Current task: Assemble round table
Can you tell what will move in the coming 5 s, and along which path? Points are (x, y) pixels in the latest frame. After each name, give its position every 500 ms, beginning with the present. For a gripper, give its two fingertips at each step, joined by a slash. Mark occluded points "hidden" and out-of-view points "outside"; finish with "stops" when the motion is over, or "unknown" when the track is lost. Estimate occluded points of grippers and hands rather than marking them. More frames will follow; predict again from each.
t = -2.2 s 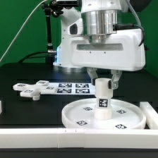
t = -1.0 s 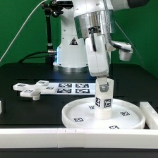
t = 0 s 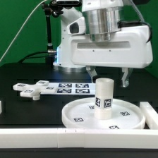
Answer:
gripper: (98, 83)/(122, 85) (96, 84)/(124, 83) (90, 76)/(117, 73) (89, 77)/(116, 74) (51, 74)/(76, 71) (49, 76)/(73, 73) (24, 79)/(47, 76) (24, 81)/(47, 78) (23, 85)/(45, 82) (24, 87)/(46, 84) (24, 88)/(46, 85)

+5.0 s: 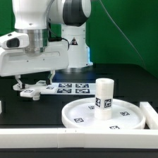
white cross-shaped table base: (35, 90) (35, 90) (35, 89) (36, 89) (44, 86) (54, 82) (64, 78) (80, 67) (88, 64) (97, 61) (102, 64)
gripper: (24, 88)/(46, 85) (24, 90)/(46, 86) (24, 91)/(45, 88) (27, 91)/(42, 89) (29, 89)/(44, 86) (45, 80)/(61, 78) (54, 79)/(71, 77) (71, 68)/(89, 66) (77, 66)/(95, 64) (88, 61)/(107, 60) (93, 64)/(111, 62)

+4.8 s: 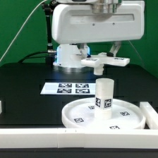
white cross-shaped table base: (101, 62) (105, 67) (104, 68) (105, 70) (105, 74) (105, 75) stops
gripper: (88, 62)/(107, 60) (95, 68)/(113, 66) (94, 70)/(112, 67) (98, 70)/(115, 67) (96, 75)/(113, 73) (96, 77)/(113, 74) (96, 77)/(113, 74) (95, 76)/(114, 75) (97, 76)/(115, 77) (99, 75)/(113, 77) (103, 76)/(107, 78)

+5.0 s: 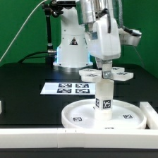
gripper: (103, 76)/(107, 78) (105, 74)/(109, 77) (107, 68)/(114, 72) (106, 67)/(125, 68) (104, 66)/(130, 65) (101, 64)/(131, 61) (102, 65)/(125, 61) (105, 66)/(120, 61) (108, 69)/(112, 63) (110, 74)/(107, 67) (107, 78)/(105, 71)

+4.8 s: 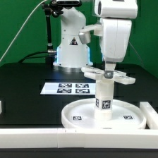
gripper: (108, 77)/(105, 70) (107, 80)/(104, 72) (106, 80)/(104, 74) (103, 79)/(106, 74) (99, 78)/(113, 75) (97, 77)/(115, 76) (97, 76)/(116, 78) (98, 76)/(115, 78) (101, 76)/(109, 79) (105, 76)/(105, 80) (107, 68)/(110, 73)

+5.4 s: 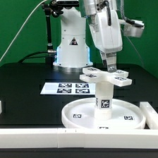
gripper: (107, 67)/(112, 71) (104, 70)/(124, 72) (100, 69)/(127, 69) (102, 65)/(131, 62) (99, 66)/(119, 61) (100, 67)/(112, 62) (109, 70)/(105, 64) (111, 74)/(99, 67) (110, 79)/(97, 71) (107, 78)/(98, 73) (104, 78)/(101, 72)

